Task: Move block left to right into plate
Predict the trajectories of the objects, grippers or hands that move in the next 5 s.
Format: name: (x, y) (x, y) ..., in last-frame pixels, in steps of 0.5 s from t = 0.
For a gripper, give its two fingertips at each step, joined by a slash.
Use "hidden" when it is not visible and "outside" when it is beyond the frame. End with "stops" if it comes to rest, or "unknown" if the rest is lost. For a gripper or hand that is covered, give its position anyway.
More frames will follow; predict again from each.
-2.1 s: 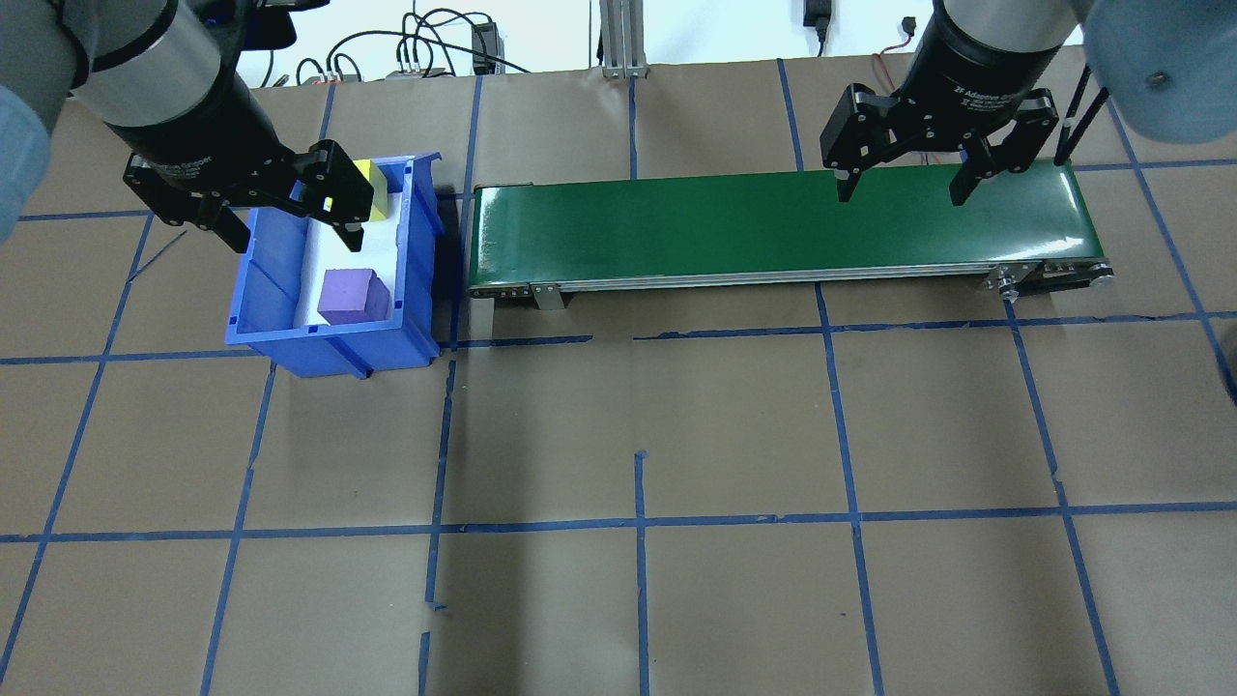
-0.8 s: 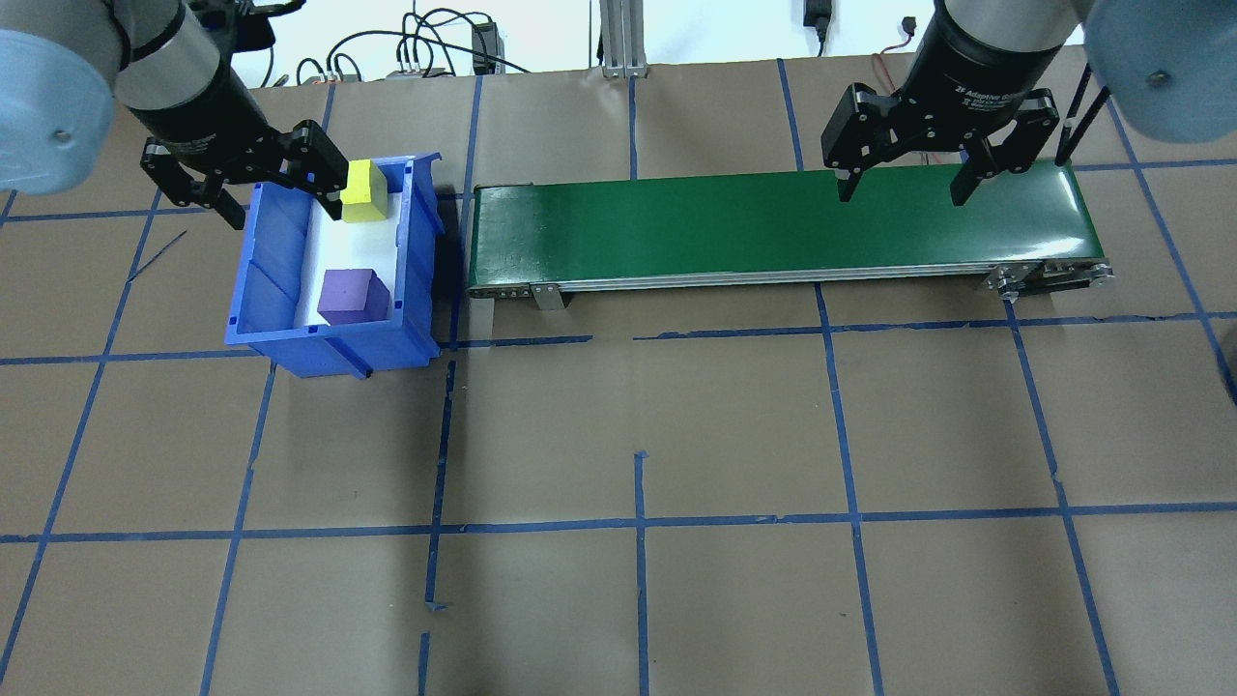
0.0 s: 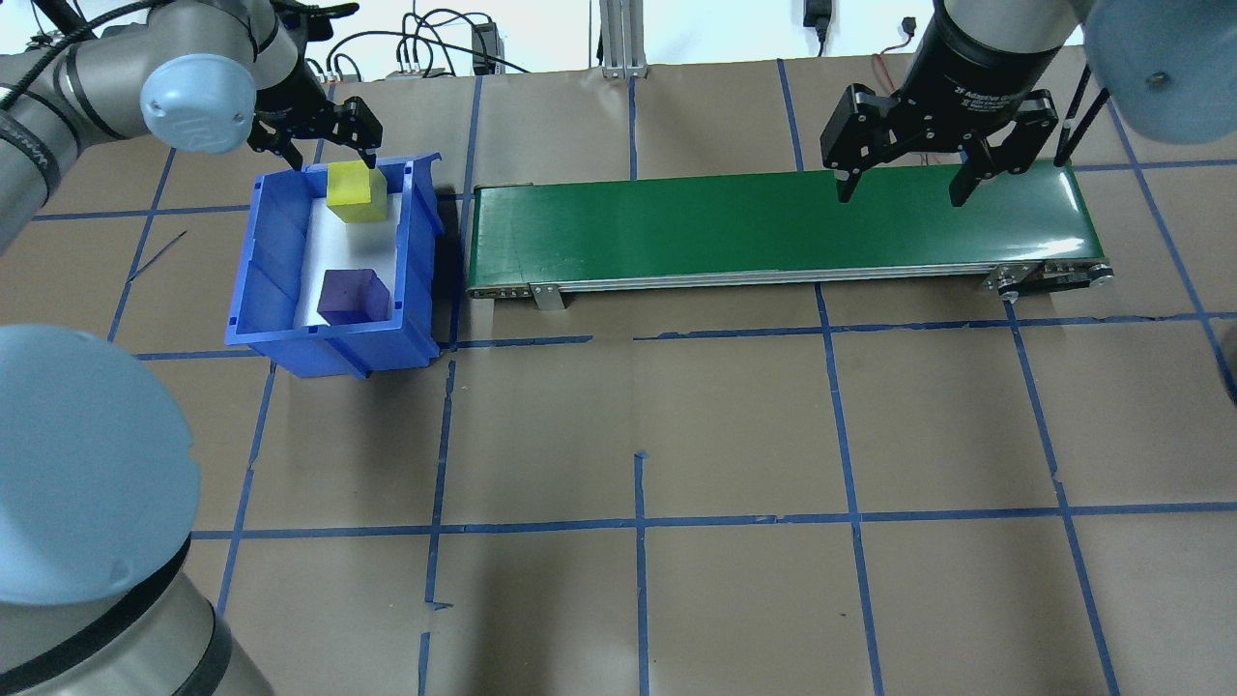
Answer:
yellow block: (358, 191) (358, 192) (359, 193) (358, 186) (324, 154) (392, 170) (500, 207) (526, 220) (552, 220) (578, 219) (603, 217)
robot's left gripper: (301, 163)/(370, 161) (327, 171)/(390, 169) (360, 191)/(388, 190) (360, 184)/(380, 184) (326, 149)/(349, 148) (405, 159)/(429, 158) (506, 199)/(537, 198) (494, 207)/(561, 206) (487, 150)/(561, 141) (362, 160)/(438, 150) (300, 241)/(372, 237)
robot's right gripper: (844, 195)/(949, 199) (842, 199)/(947, 204) (841, 200)/(946, 205) (841, 200)/(945, 205) (841, 200)/(945, 205) (842, 200)/(947, 206) (848, 200)/(951, 206) (848, 200)/(952, 206) (851, 199)/(954, 206) (873, 188)/(978, 196) (921, 158)/(1011, 172)

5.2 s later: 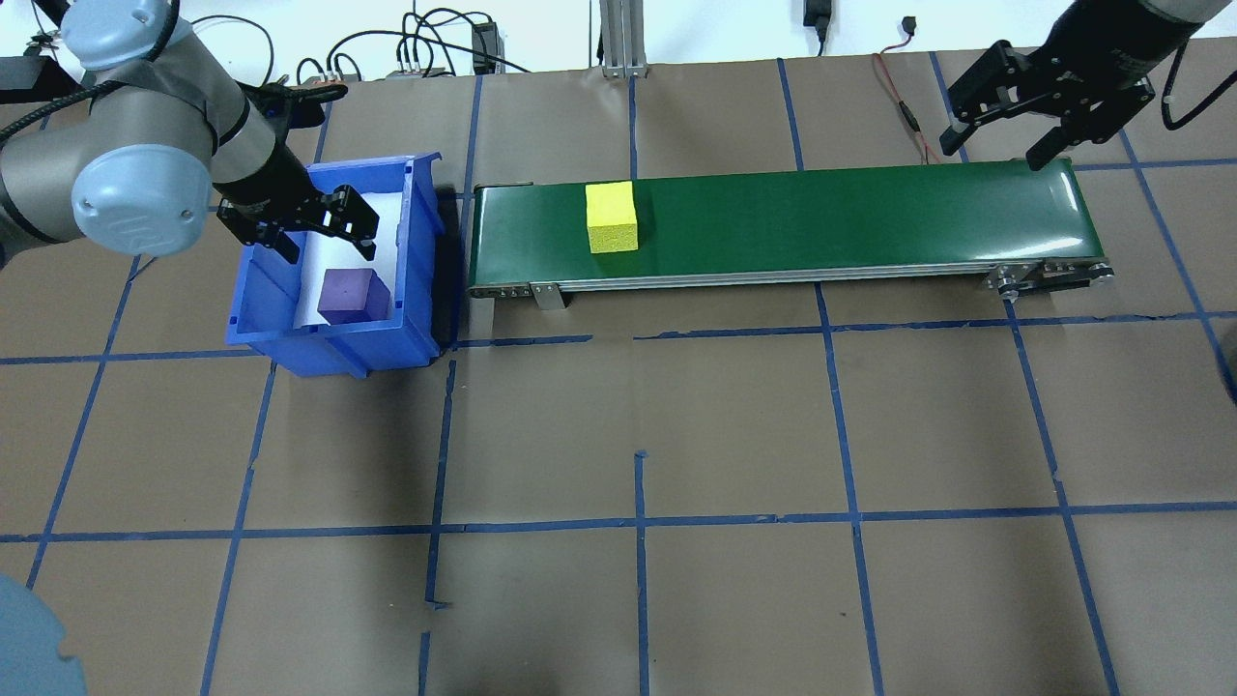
yellow block: (611, 217) (636, 216) (662, 215) (688, 215) (715, 214) (742, 212) (769, 210) (795, 209) (820, 208) (846, 206) (874, 205)
purple block: (354, 298) (354, 298) (354, 298) (354, 296) (331, 247) (345, 202) (465, 190) (512, 217) (530, 220) (556, 218) (584, 217)
robot's left gripper: (298, 257)/(369, 254) (302, 272)/(371, 270) (324, 297)/(388, 294) (348, 297)/(379, 296) (321, 263)/(354, 262) (324, 192)/(363, 190) (459, 187)/(493, 186) (484, 206)/(552, 206) (489, 201)/(558, 201) (444, 179)/(534, 175) (379, 213)/(480, 209)
robot's right gripper: (943, 150)/(1025, 164) (961, 146)/(1023, 155) (969, 157)/(1024, 165) (964, 161)/(1016, 172) (955, 166)/(1005, 181) (952, 177)/(1003, 194) stops

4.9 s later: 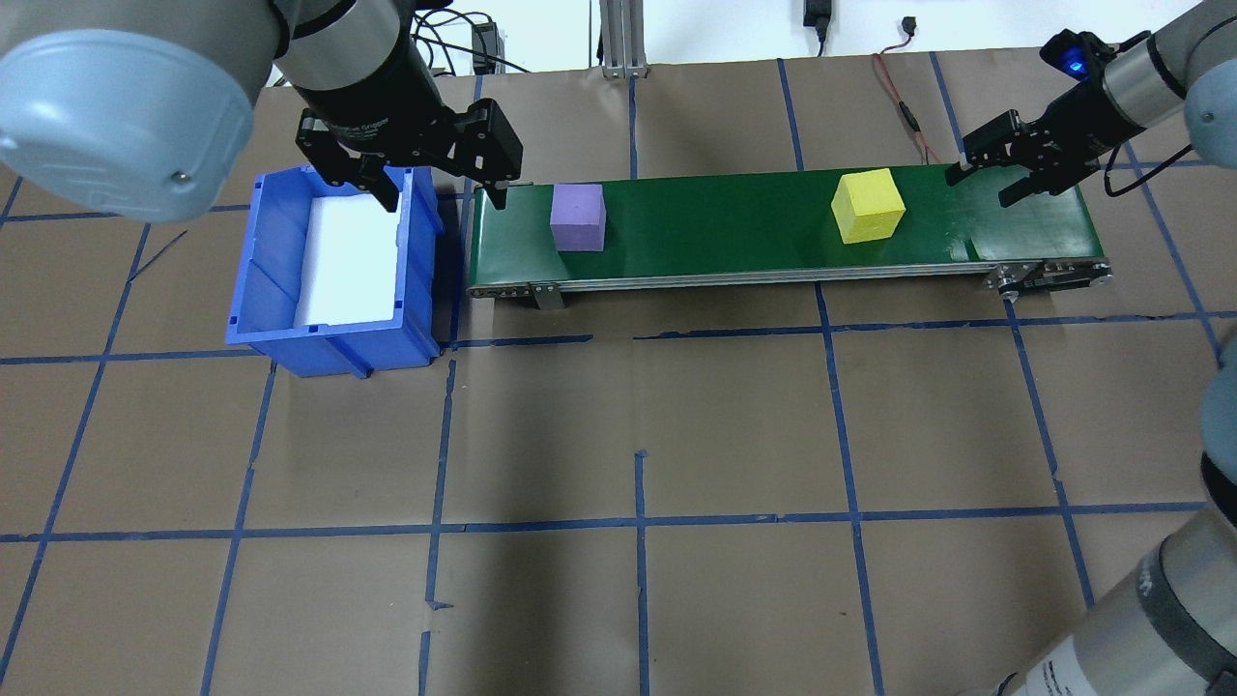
yellow block: (868, 205) (896, 205) (923, 203) (950, 202) (976, 201) (1002, 201) (1030, 200) (1083, 199) (1198, 229) hidden hidden
purple block: (578, 217) (605, 216) (631, 215) (658, 214) (685, 212) (710, 211) (738, 210) (763, 208) (790, 207) (816, 206) (842, 205)
robot's left gripper: (396, 204)/(496, 201) (317, 219)/(421, 209) (302, 213)/(406, 201) (283, 205)/(388, 196) stops
robot's right gripper: (947, 181)/(998, 202) (949, 177)/(1000, 197) (950, 174)/(1001, 193) (950, 176)/(1002, 194) (956, 178)/(1010, 194) (975, 196)/(1034, 205) (1010, 209)/(1021, 209) (1051, 201)/(1060, 200) (1198, 235)/(1208, 232) outside outside

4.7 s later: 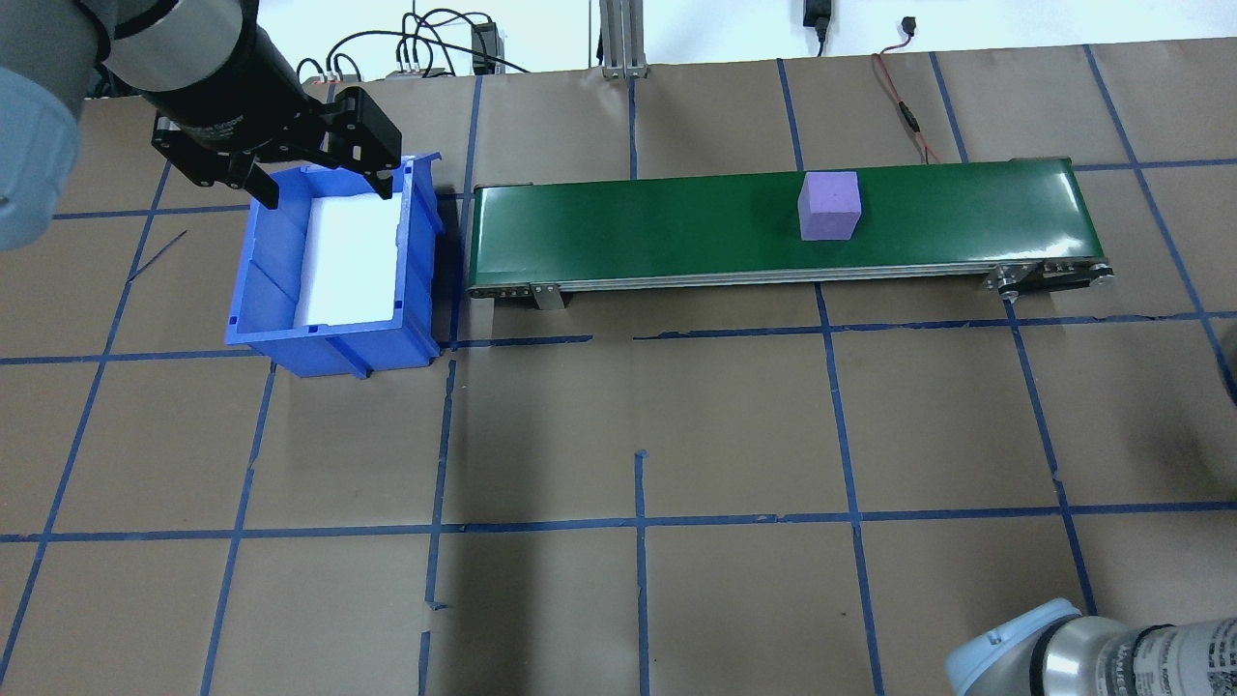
purple block: (829, 205) (855, 205) (881, 203) (908, 201) (934, 201) (960, 199) (986, 198) (1008, 198) (1025, 199) (1076, 192) (1214, 222)
robot's right gripper: outside outside outside outside (1170, 238)/outside (1057, 162)/(1120, 177) (1009, 149)/(1064, 179) (982, 160)/(1035, 191) (987, 203)/(1025, 217) (1037, 206)/(1061, 208) (1188, 230)/(1214, 225)

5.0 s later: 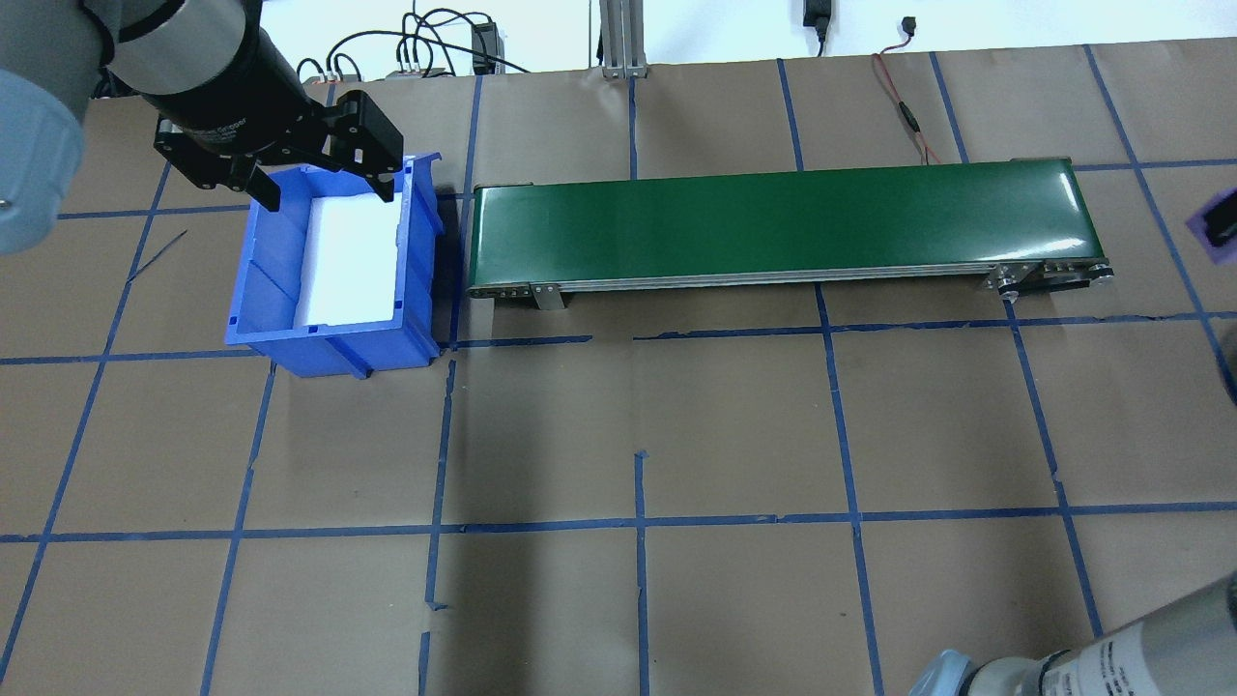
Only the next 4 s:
robot's right gripper: (1201, 237)/(1227, 231) outside outside outside outside (1032, 206)/(1120, 185) (817, 211)/(918, 196) (805, 220)/(911, 212) (849, 238)/(959, 228)

